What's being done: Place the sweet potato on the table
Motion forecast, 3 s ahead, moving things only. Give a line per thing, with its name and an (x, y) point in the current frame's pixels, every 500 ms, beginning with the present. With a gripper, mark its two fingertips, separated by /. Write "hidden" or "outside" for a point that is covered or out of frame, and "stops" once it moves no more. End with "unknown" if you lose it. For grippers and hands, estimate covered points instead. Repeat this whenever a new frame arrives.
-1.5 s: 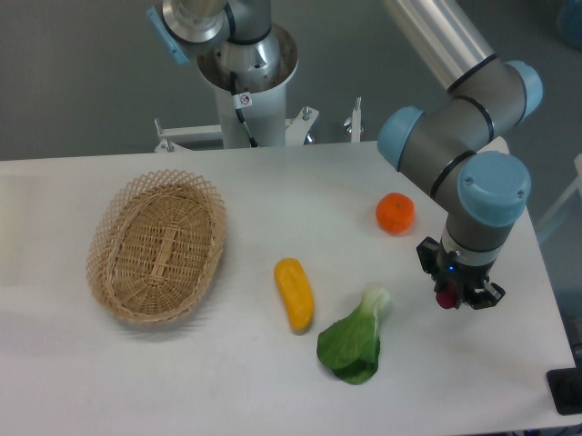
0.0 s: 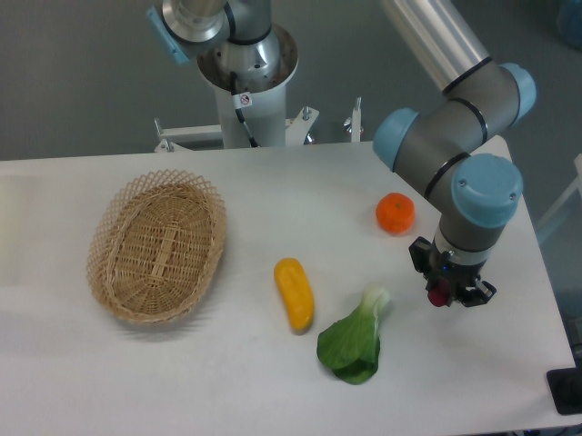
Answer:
purple sweet potato: (445, 291) (409, 261) (341, 242) (318, 228) (306, 234) stops
gripper: (450, 299)/(435, 288) (406, 277)/(393, 267) (334, 256)/(325, 245) (308, 240)/(299, 222) (318, 246)/(299, 209) (353, 262)/(328, 225) (405, 289)/(374, 251)

